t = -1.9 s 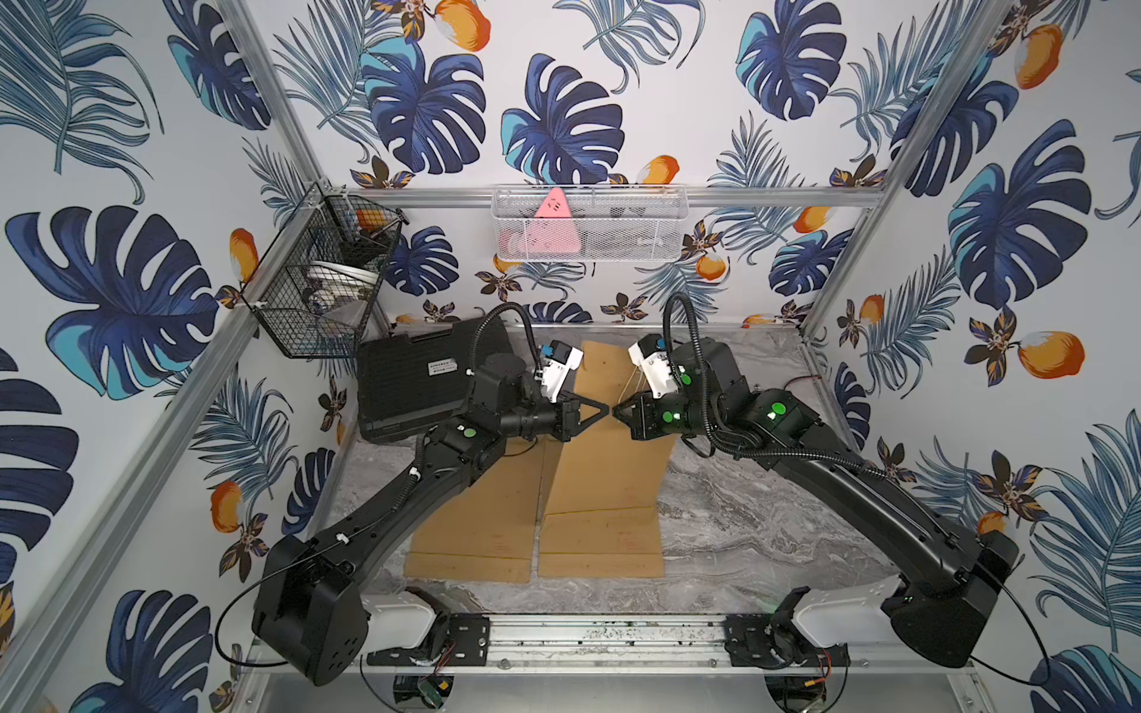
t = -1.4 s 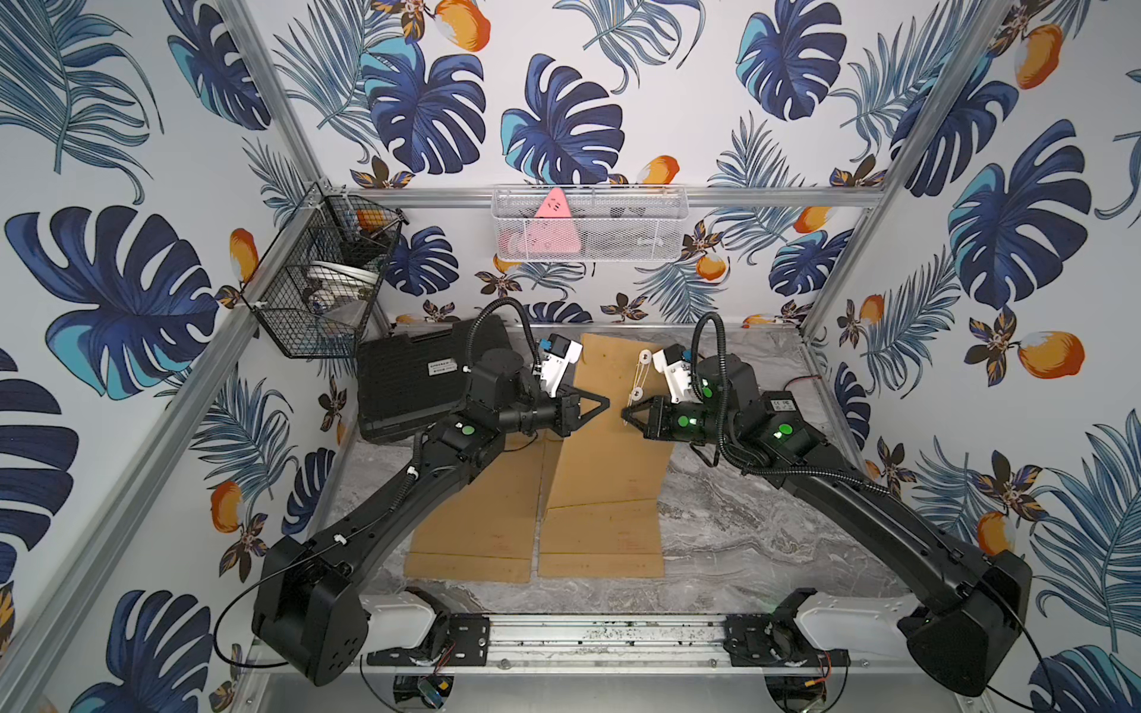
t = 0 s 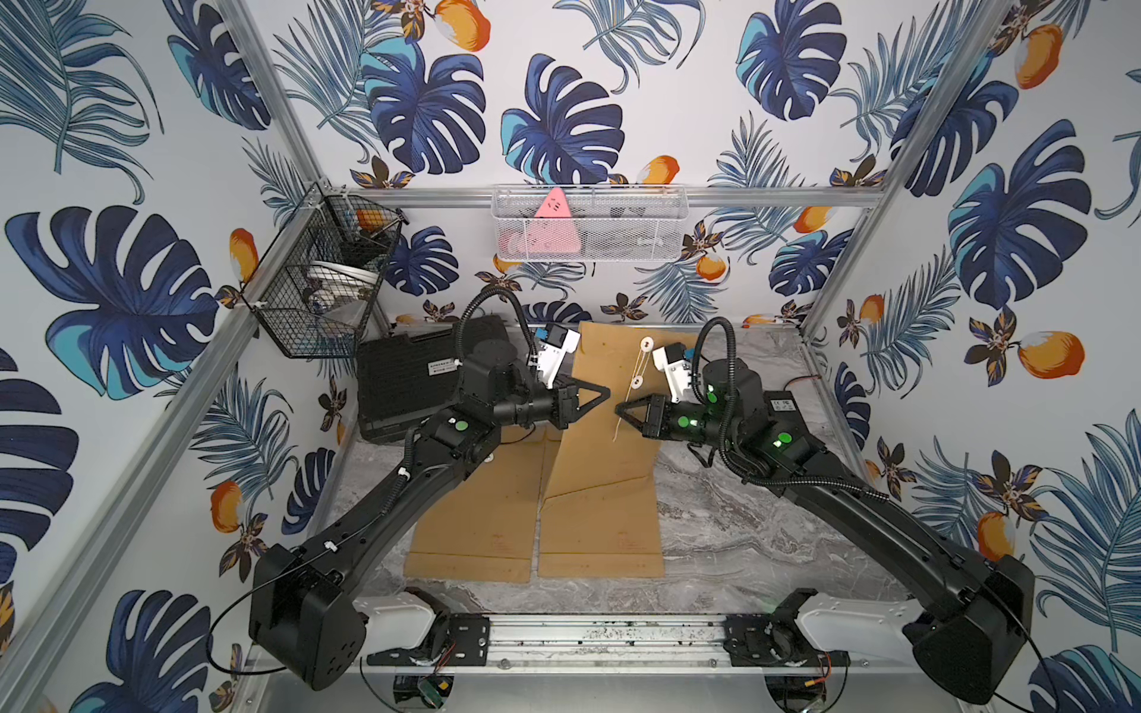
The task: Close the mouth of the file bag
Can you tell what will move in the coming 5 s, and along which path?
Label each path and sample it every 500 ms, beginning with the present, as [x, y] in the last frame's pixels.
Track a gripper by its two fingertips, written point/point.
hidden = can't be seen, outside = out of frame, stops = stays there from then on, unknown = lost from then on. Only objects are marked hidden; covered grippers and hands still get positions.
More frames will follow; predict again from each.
robot's right gripper: [616, 410]/[618, 410] [618, 415]/[619, 416] [631, 418]/[631, 418] [647, 422]/[648, 422] [681, 396]/[681, 396] [701, 378]/[701, 378] [694, 380]/[694, 380] [695, 372]/[696, 372] [685, 342]/[685, 342] [678, 351]/[678, 352] [680, 367]/[680, 368]

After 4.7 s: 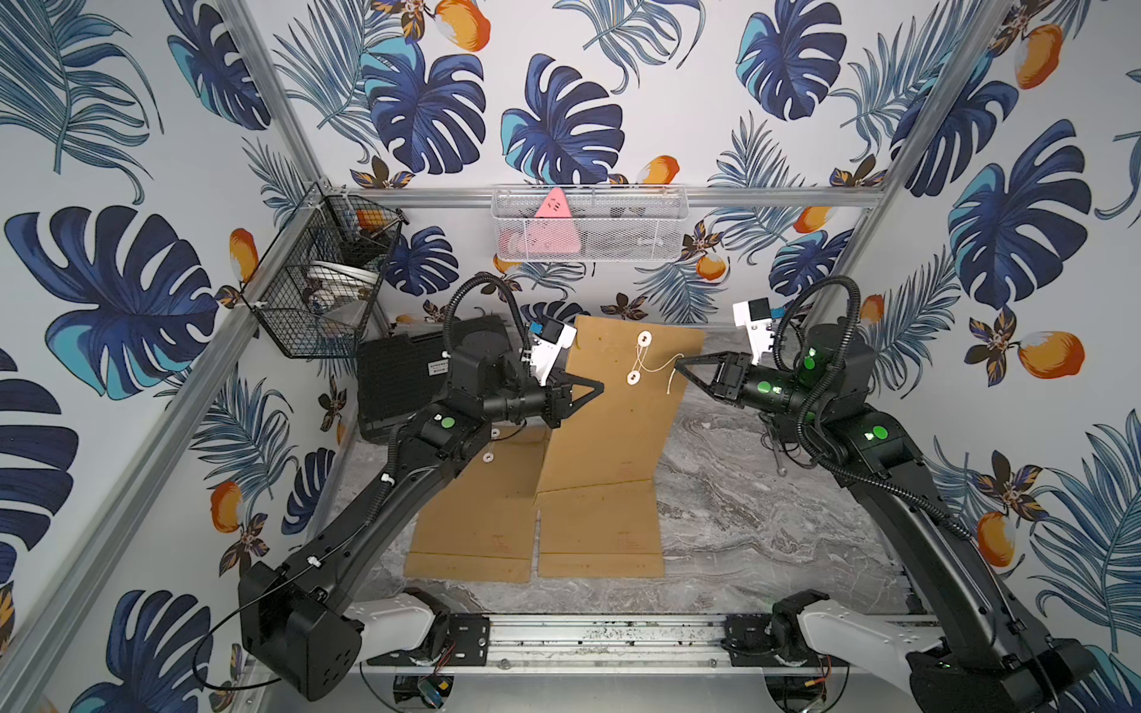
brown file bag: [617, 406] [618, 406] [621, 410] [621, 416] [622, 422] [626, 431] [631, 440] [632, 441] [633, 443] [640, 451] [641, 452]
robot's left gripper: [602, 387]/[603, 387] [602, 386]/[603, 387] [606, 393]/[606, 394] [607, 401]/[607, 402] [610, 406]/[610, 407] [611, 407]/[611, 408] [619, 419]/[620, 420] [622, 422]/[623, 423] stops
robot's right gripper: [677, 363]/[677, 363] [683, 366]/[684, 366] [695, 359]/[695, 360] [701, 352]/[701, 352] [704, 351]/[704, 351] [706, 345]/[706, 345] [704, 335]/[704, 335] [699, 344]/[699, 345] [707, 358]/[708, 358] [706, 347]/[706, 348] [700, 342]/[700, 342]

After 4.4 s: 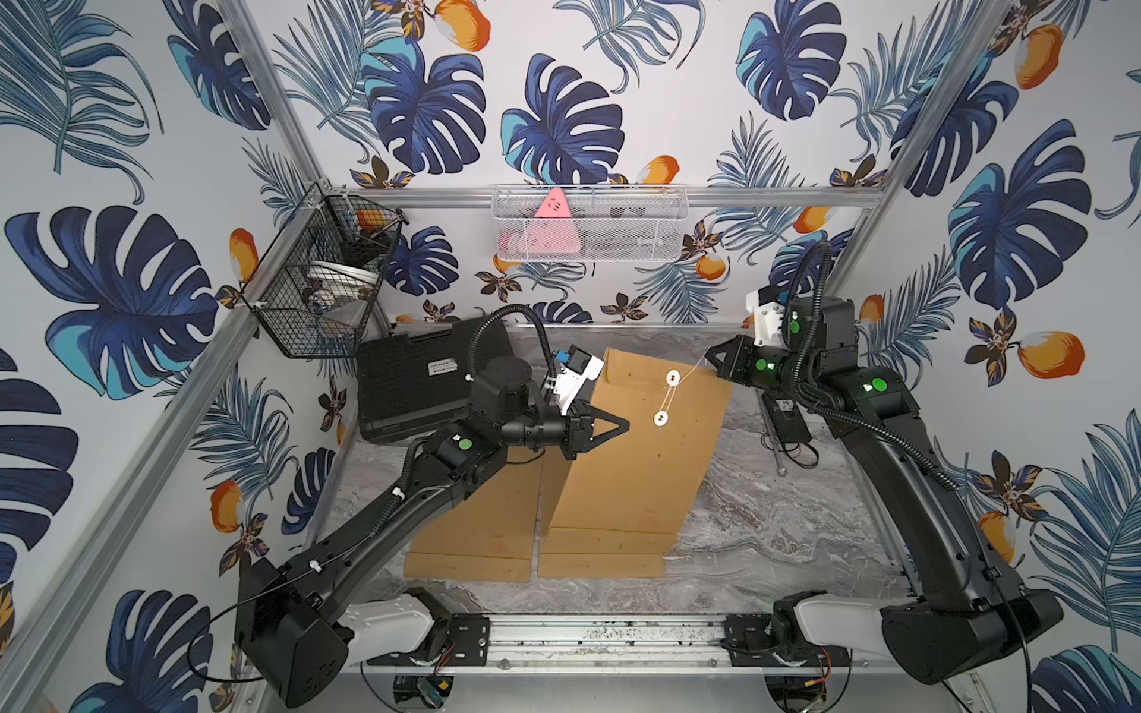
robot's right gripper: [706, 353]/[707, 353] [699, 341]/[700, 342] [706, 357]/[707, 357] [690, 355]/[691, 355] [679, 340]/[679, 340] [659, 341]/[660, 341] [704, 348]/[705, 348] [718, 349]/[718, 349] [708, 358]/[709, 358] [686, 345]/[687, 345] [664, 338]/[665, 338]

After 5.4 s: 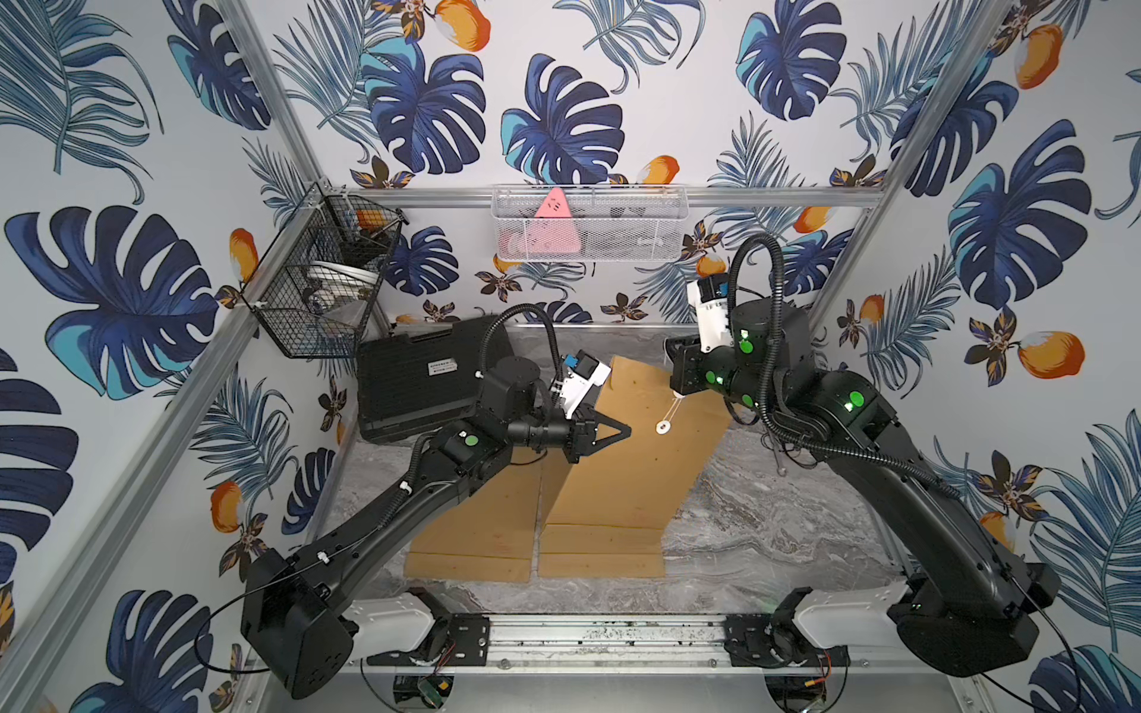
brown file bag: [635, 451] [633, 449] [624, 444] [625, 447] [626, 447] [625, 441] [624, 434] [622, 430] [624, 430] [628, 437] [631, 445]
robot's left gripper: [629, 430]/[629, 431] [624, 429]/[625, 430] [616, 423]/[617, 423] [615, 429]/[616, 430] [617, 427]/[617, 427] [616, 419]/[616, 420] [614, 415]/[614, 415] [613, 408]/[614, 408] [612, 408]/[613, 409] [608, 413]/[609, 414] [612, 418]/[612, 419]
robot's right gripper: [666, 344]/[667, 343] [674, 346]/[675, 346] [678, 351]/[679, 351] [642, 363]/[642, 363] [628, 376]/[629, 376] [644, 394]/[644, 394] [650, 405]/[650, 405] [647, 414]/[648, 414] [667, 398]/[668, 399] [699, 377]/[699, 377] [696, 369]/[697, 369]

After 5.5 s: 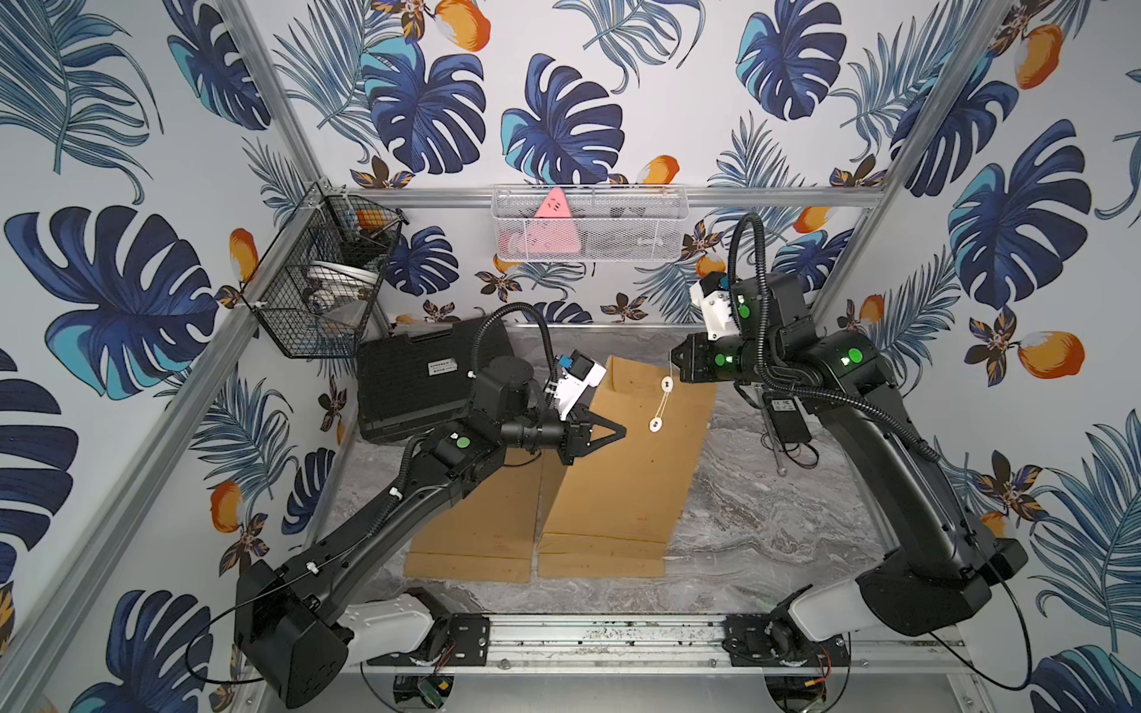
brown file bag: [635, 453] [629, 447] [624, 446] [620, 440] [622, 437] [619, 432] [623, 459] [638, 517] stops
robot's left gripper: [625, 432]/[625, 432] [616, 423]/[617, 424] [611, 422]/[612, 423] [609, 419]/[609, 419] [609, 415]/[610, 416] [606, 405]/[606, 405] [599, 435]/[600, 435] [612, 477]/[612, 477] [550, 475]/[579, 474] [507, 417]/[543, 423] [547, 501]/[578, 500]
robot's right gripper: [670, 356]/[670, 356] [659, 368]/[660, 368] [653, 379]/[654, 379] [637, 398]/[638, 398] [655, 397]/[655, 397] [656, 402]/[670, 403] [691, 415]/[717, 422] [683, 402]/[712, 414] [690, 401]/[723, 416] [740, 413]/[785, 430] [705, 470]/[730, 488]

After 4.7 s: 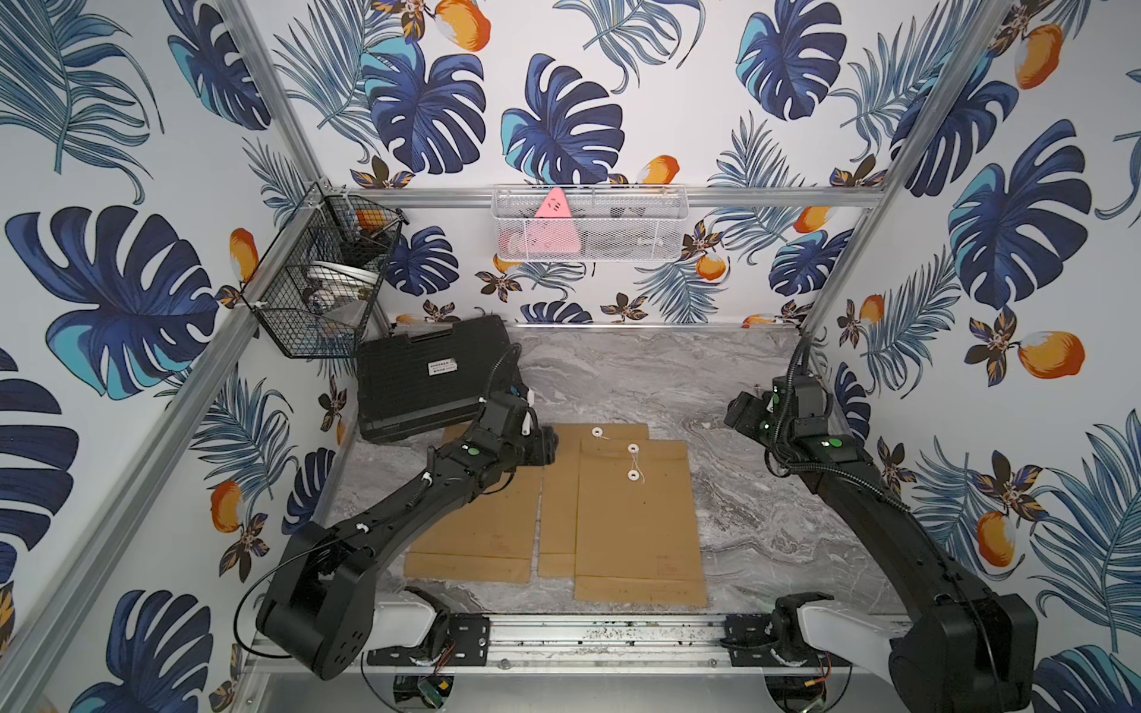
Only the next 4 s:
brown file bag: [638, 515] [638, 515] [648, 507] [663, 492] [689, 474] [704, 478] [715, 481] stops
brown file bag: [599, 499] [599, 499] [626, 491] [635, 486] [628, 486] [610, 493] [595, 499] stops
robot's left gripper: [530, 442]/[559, 442] [553, 515]/[583, 513] [586, 518]/[607, 517] [597, 516]/[623, 514] [579, 510]/[604, 508] [551, 509]/[579, 508] [519, 449]/[557, 460] [440, 442]/[484, 440] [442, 432]/[485, 431]
robot's right gripper: [731, 406]/[767, 425] [695, 500]/[715, 516] [698, 507]/[699, 509] [711, 485]/[712, 486] [766, 476]/[766, 477] [768, 466]/[797, 468] [744, 442]/[787, 455] [742, 430]/[786, 443] [745, 424]/[787, 437]

